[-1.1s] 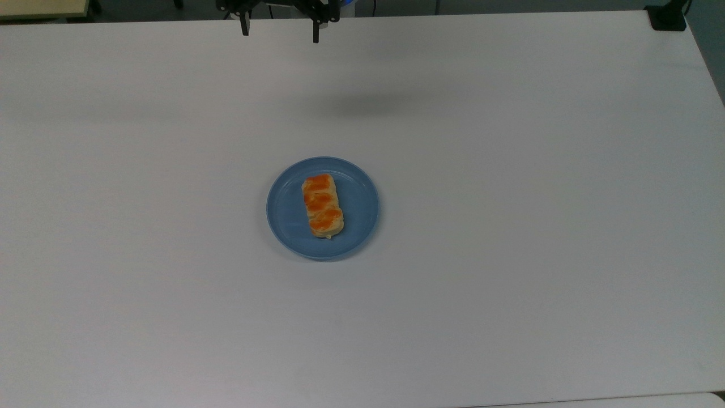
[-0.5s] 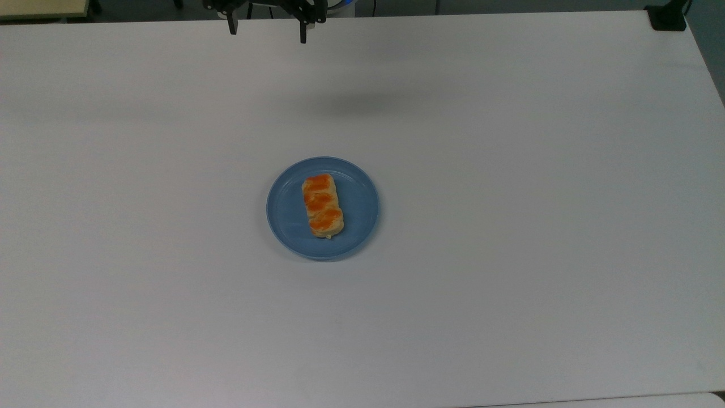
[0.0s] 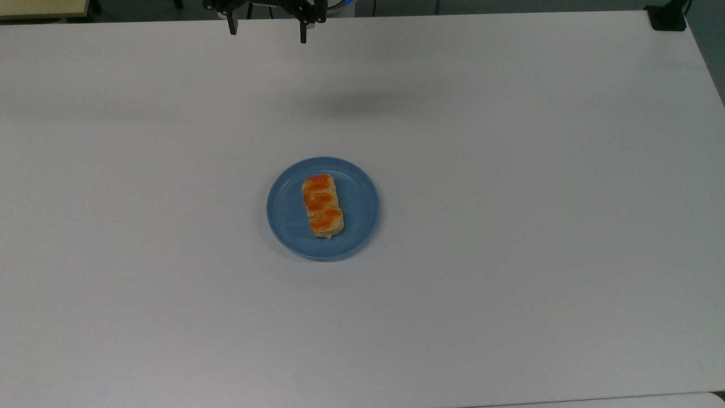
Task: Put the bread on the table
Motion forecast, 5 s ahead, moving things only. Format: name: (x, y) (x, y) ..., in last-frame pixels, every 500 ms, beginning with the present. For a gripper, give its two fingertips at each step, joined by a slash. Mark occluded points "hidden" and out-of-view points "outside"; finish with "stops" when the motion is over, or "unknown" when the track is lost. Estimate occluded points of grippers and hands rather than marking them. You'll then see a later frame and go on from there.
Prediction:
toasted bread: (323, 206) (323, 206) (323, 206) (323, 206) (323, 206) (323, 206) (322, 206) (321, 208) (333, 207) (379, 193) (445, 177)
gripper: (239, 30)/(302, 38) (239, 31)/(302, 39) (245, 47)/(307, 51) (255, 76)/(316, 77) (278, 112)/(335, 110) (288, 163)/(340, 160) (288, 195)/(337, 192) (293, 203)/(336, 201) (315, 208)/(331, 208) (372, 189)/(388, 188) (440, 174)/(456, 173)

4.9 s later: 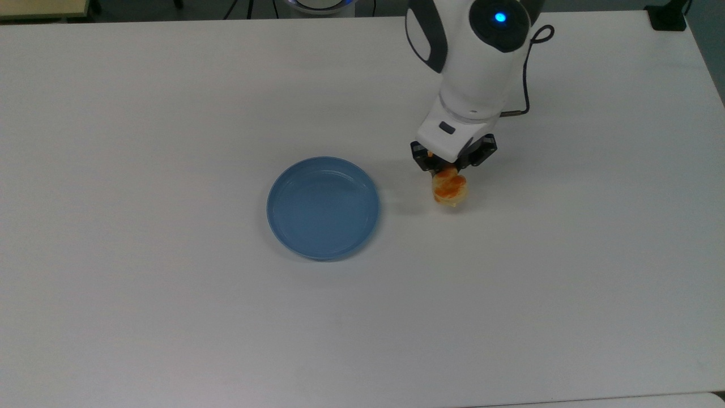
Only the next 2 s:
gripper: (436, 175)/(453, 173) (430, 181)/(457, 180) (418, 172)/(466, 169) (321, 103)/(380, 100) (248, 49)/(311, 53)

